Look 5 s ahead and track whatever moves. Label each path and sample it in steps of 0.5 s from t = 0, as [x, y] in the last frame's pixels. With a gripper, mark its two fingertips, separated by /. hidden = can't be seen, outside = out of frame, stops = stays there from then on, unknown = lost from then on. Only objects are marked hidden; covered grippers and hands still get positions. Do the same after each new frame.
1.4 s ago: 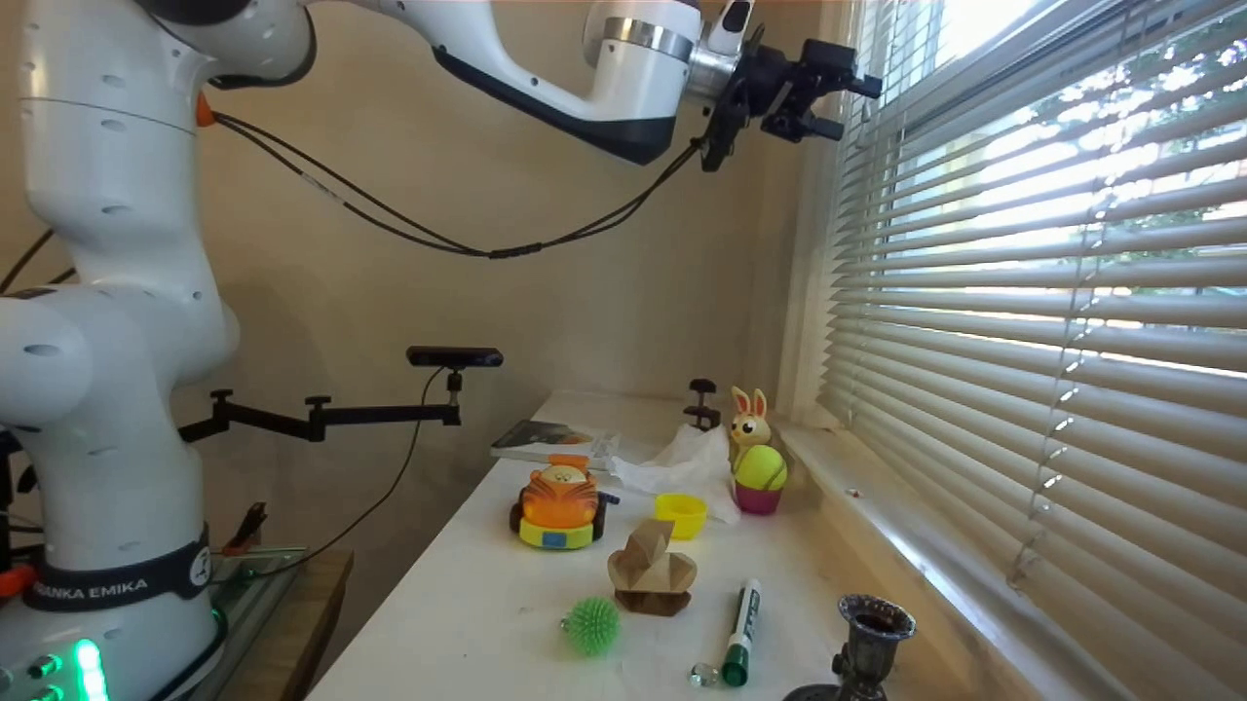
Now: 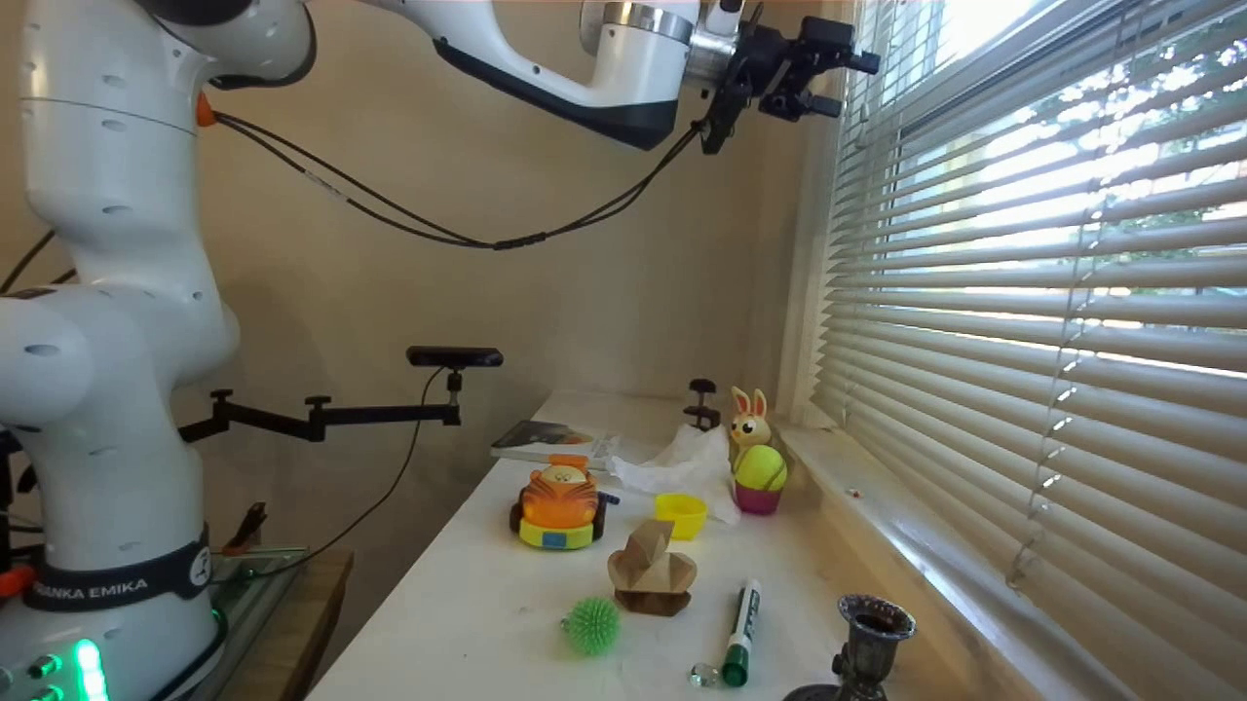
white pull cord tassels: [869, 109] [864, 109] [860, 109] [864, 109] [869, 109] [867, 109] [867, 109] [864, 112] [857, 121] [850, 128] [844, 132]
gripper: [877, 67]/[841, 109] [878, 60]/[841, 104] [885, 54]/[848, 100] [892, 64]/[857, 105] [891, 85]/[875, 103] [885, 93]/[882, 97] [884, 95]/[880, 99] [881, 97]/[878, 100] [865, 112]/[862, 115] stops

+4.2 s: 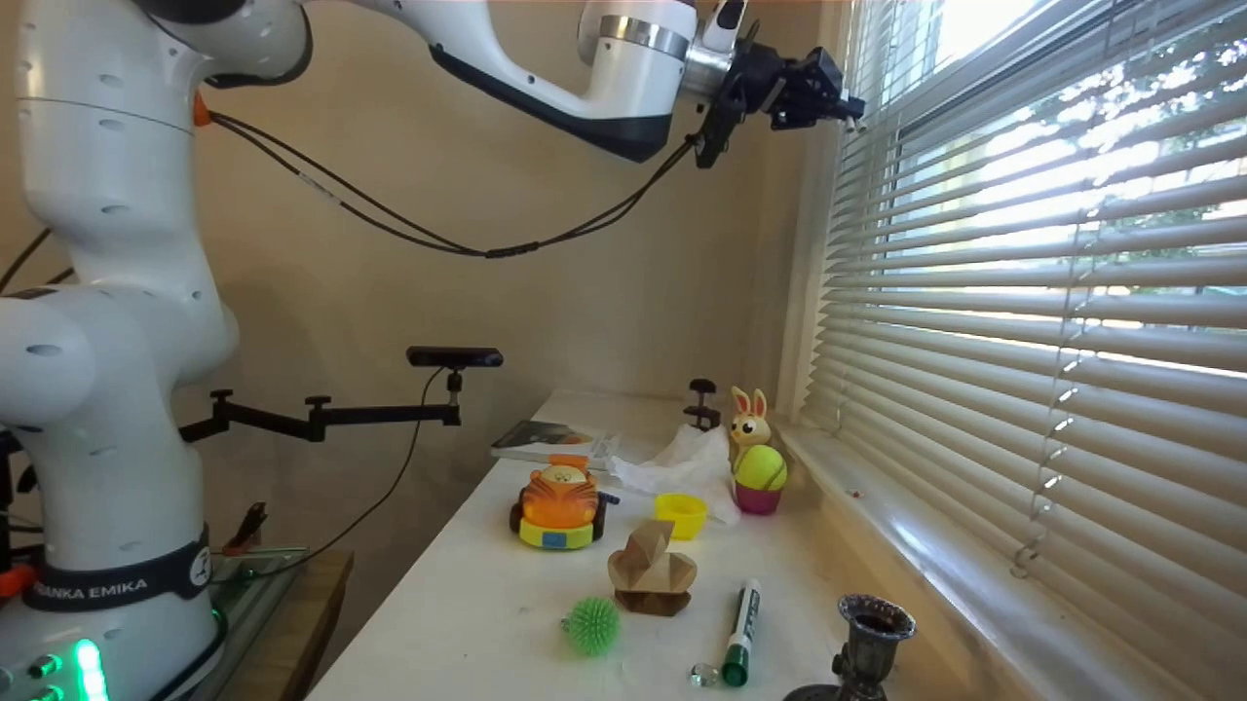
white window blinds: [1040, 286] [1040, 277] [1040, 269] [1040, 240] [1040, 185] [1023, 140] [1005, 96] [977, 61] [939, 48] [926, 44] [924, 43]
white pull cord tassels: [853, 125] [848, 130] [842, 134] [837, 164] [828, 222] [797, 277] [767, 333] [725, 378] [673, 393] [650, 398] [647, 401]
gripper: [862, 112]/[859, 115] [858, 111]/[857, 112] [855, 122]/[854, 123] [852, 151]/[852, 152] [843, 209]/[842, 210] [827, 283]/[826, 284] [788, 342]/[788, 342] [748, 377]/[747, 377] [692, 395]/[691, 395] [672, 402]/[672, 401] [670, 404]/[669, 404]

